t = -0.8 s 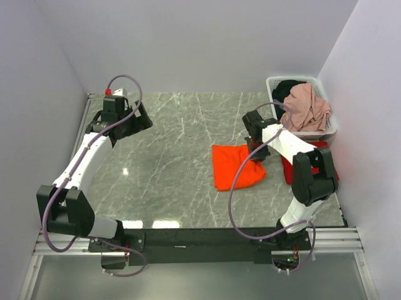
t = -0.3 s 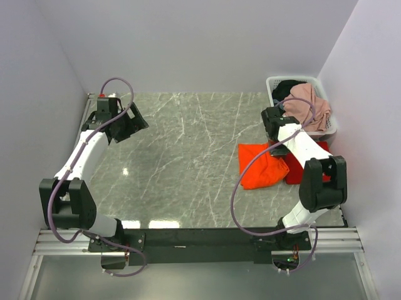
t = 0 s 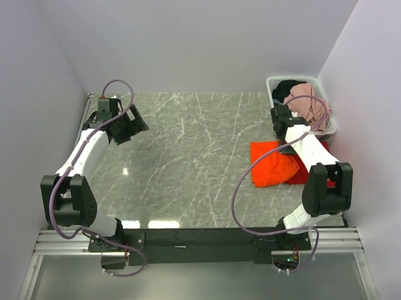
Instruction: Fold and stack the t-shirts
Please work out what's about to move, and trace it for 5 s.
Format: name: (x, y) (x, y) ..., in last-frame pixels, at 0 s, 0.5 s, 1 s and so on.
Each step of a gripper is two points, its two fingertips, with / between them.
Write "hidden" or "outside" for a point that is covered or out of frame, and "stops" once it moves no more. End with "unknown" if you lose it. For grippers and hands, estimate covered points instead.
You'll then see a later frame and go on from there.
folded orange t-shirt: (273, 164) (286, 163) (296, 162) (302, 161) (307, 163) stops
robot's left gripper: (131, 138)/(148, 128) (128, 139)/(145, 129) (127, 139)/(145, 129) (127, 139)/(145, 129) (127, 139)/(144, 129) (128, 139)/(146, 130) (128, 139)/(146, 130) (125, 134)/(144, 125) (102, 136)/(123, 125) (82, 163)/(102, 148) (83, 161)/(104, 147)
robot's right gripper: (293, 155)/(293, 155) (305, 153)/(305, 153) (318, 151)/(318, 151) (329, 150)/(329, 150) (332, 156)/(332, 156) (330, 161)/(333, 162) (333, 162)/(344, 164) (328, 142)/(337, 149) (317, 142)/(332, 151) (310, 165)/(329, 174) (306, 165)/(327, 174)

